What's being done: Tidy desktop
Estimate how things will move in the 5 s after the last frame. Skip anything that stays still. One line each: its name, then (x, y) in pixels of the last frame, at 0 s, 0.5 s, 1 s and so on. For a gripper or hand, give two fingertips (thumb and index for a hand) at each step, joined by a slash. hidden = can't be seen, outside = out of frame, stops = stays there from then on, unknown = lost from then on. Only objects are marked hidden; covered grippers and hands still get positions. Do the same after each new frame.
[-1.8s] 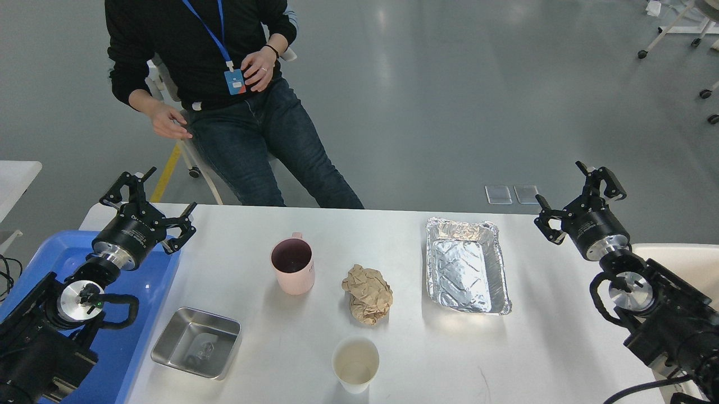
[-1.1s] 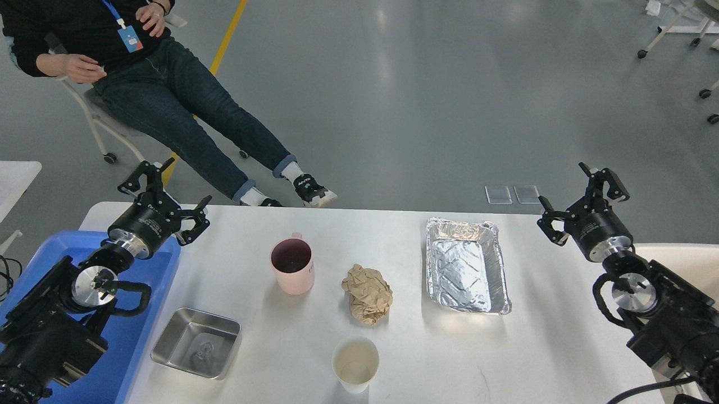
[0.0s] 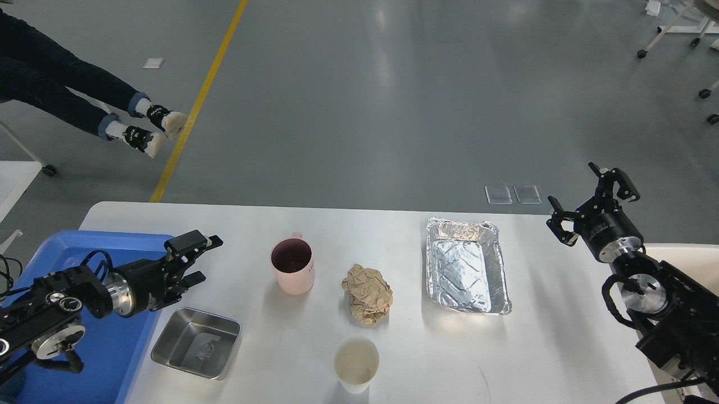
robot's left gripper: (219, 241)/(203, 274) (131, 256)/(102, 284) (18, 249)/outside outside (55, 218)/(14, 240) (206, 210)/(170, 224) (278, 234)/(243, 250) (295, 247)/(260, 263) (288, 259)/(257, 272) (283, 269)/(282, 269) (281, 263)/(281, 263)
robot's right gripper: (587, 161)/(551, 192) (585, 162)/(548, 193) (588, 163)/(551, 193) (589, 162)/(552, 192) (590, 165)/(553, 195) (594, 165)/(557, 196) (595, 165)/(558, 196) (601, 168)/(564, 199) (604, 169)/(567, 200) stops

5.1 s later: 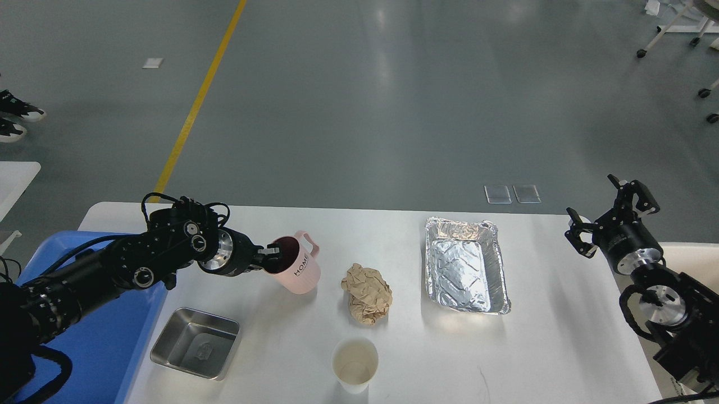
pink mug: (293, 264) (186, 258) (64, 227) (8, 236) (0, 312) (27, 354) (43, 365) (59, 374) (64, 378) stops
human hand on the right: outside (6, 54)/(20, 58) outside outside outside (39, 30)/(51, 37) (67, 35)/(79, 39) (6, 54)/(8, 65) (3, 50)/(4, 63) outside outside
robot's left gripper: (275, 263)/(275, 263) (159, 259)/(159, 259) (7, 233)/(7, 233) outside outside outside (17, 371)/(17, 371) (42, 377)/(19, 386) (36, 374)/outside outside outside

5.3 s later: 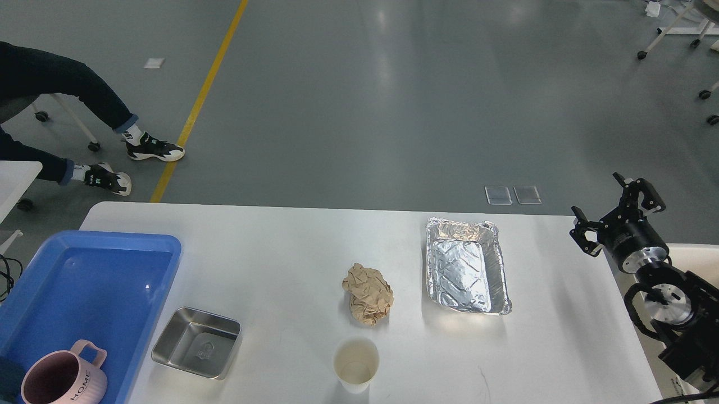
small stainless steel tray: (197, 342) (197, 342) (197, 342) (197, 342) (197, 342) (200, 343) (203, 343) (207, 335) (211, 325) (138, 287) (41, 237)
robot's left gripper: outside (7, 240)/outside (148, 268)/(105, 282) (172, 303)/(129, 315) (199, 319)/(157, 330) (187, 326)/(163, 331) (194, 330)/(177, 332) (184, 323)/(184, 323) (188, 318)/(188, 318) (118, 298)/(118, 298) outside
robot's right gripper: (612, 172)/(575, 203) (614, 173)/(576, 203) (618, 177)/(580, 207) (619, 177)/(581, 208) (619, 178)/(581, 208) (619, 178)/(582, 208) (622, 180)/(585, 210) stops

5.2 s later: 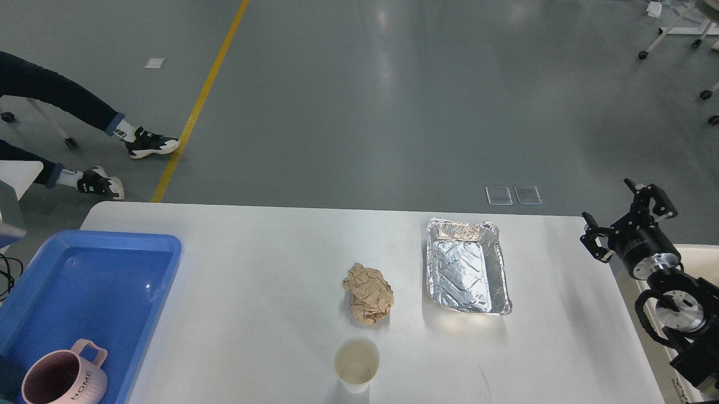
small stainless steel tray: (0, 215) (28, 250) (75, 276) (92, 279) (100, 279) stops
robot's left gripper: outside outside (40, 298)/(39, 299) (66, 296)/(53, 310) (78, 280)/(47, 316) (76, 128)/(71, 173) (143, 55)/(191, 92) (168, 115)/(219, 130) (170, 151)/(218, 165) (165, 166)/(212, 180) (167, 176)/(214, 190)
robot's right gripper: (623, 178)/(585, 208) (615, 178)/(578, 208) (612, 179)/(575, 209) (612, 179)/(575, 209) (612, 180)/(576, 210) (613, 175)/(575, 206) (607, 169)/(572, 201) (560, 177)/(544, 215) (590, 221)/(607, 251) outside outside

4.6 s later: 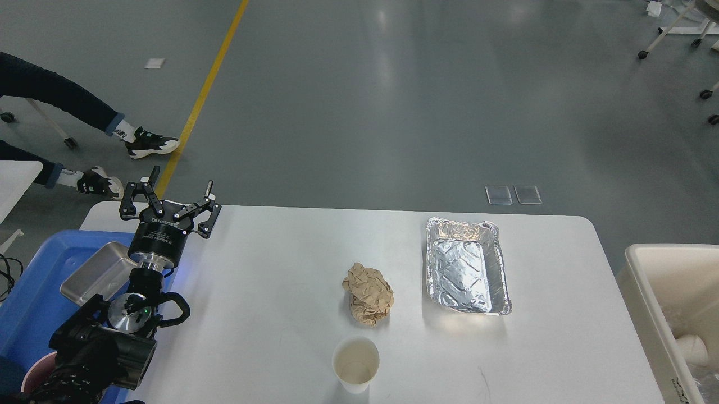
aluminium foil tray: (466, 266) (466, 266) (466, 266) (466, 266) (466, 266) (465, 264) (464, 264) (461, 260) (443, 263) (445, 261) (464, 257)
robot's left gripper: (164, 166)/(212, 180) (167, 178)/(214, 192) (158, 182)/(205, 196) (151, 183)/(199, 199) (151, 184)/(198, 199) (142, 183)/(189, 199) (132, 181)/(180, 197) (123, 182)/(172, 199) (127, 184)/(174, 202) stops
robot's right gripper: outside (716, 340)/outside (573, 358)/(605, 385) (514, 316)/(540, 348) (495, 303)/(519, 335) (468, 286)/(491, 316) (457, 284)/(481, 314) (466, 292)/(475, 302) (477, 294)/(477, 294) (485, 284)/(485, 284) (519, 284)/(519, 284)

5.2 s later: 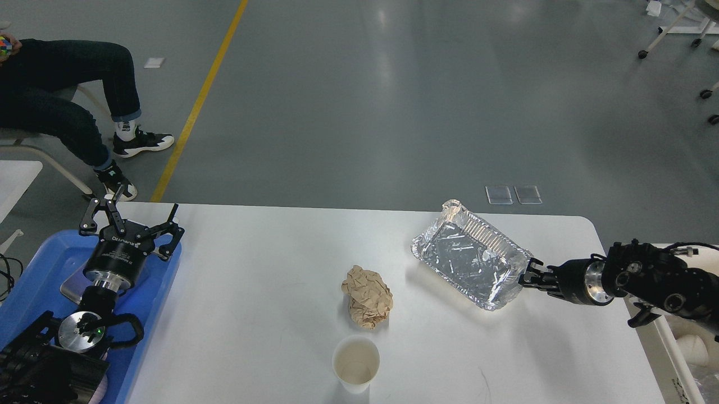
aluminium foil tray: (472, 255) (468, 252) (467, 252) (467, 252) (467, 252) (467, 252) (467, 252) (465, 250) (463, 249) (455, 244) (444, 237)
robot's left gripper: (129, 185)/(177, 204) (129, 185)/(176, 203) (137, 186)/(184, 205) (141, 187)/(188, 205) (132, 186)/(179, 204) (127, 184)/(175, 202) (124, 184)/(172, 202) (114, 183)/(163, 201) (113, 184)/(162, 202) (109, 184)/(158, 203) (96, 177)/(146, 197)
robot's right gripper: (510, 271)/(533, 285) (519, 263)/(550, 286) (654, 288)/(694, 321) outside (603, 268)/(638, 296) (531, 259)/(562, 284) (497, 260)/(528, 283) (479, 257)/(509, 279) (485, 283)/(485, 283) (484, 274)/(484, 274) (478, 265)/(478, 265)

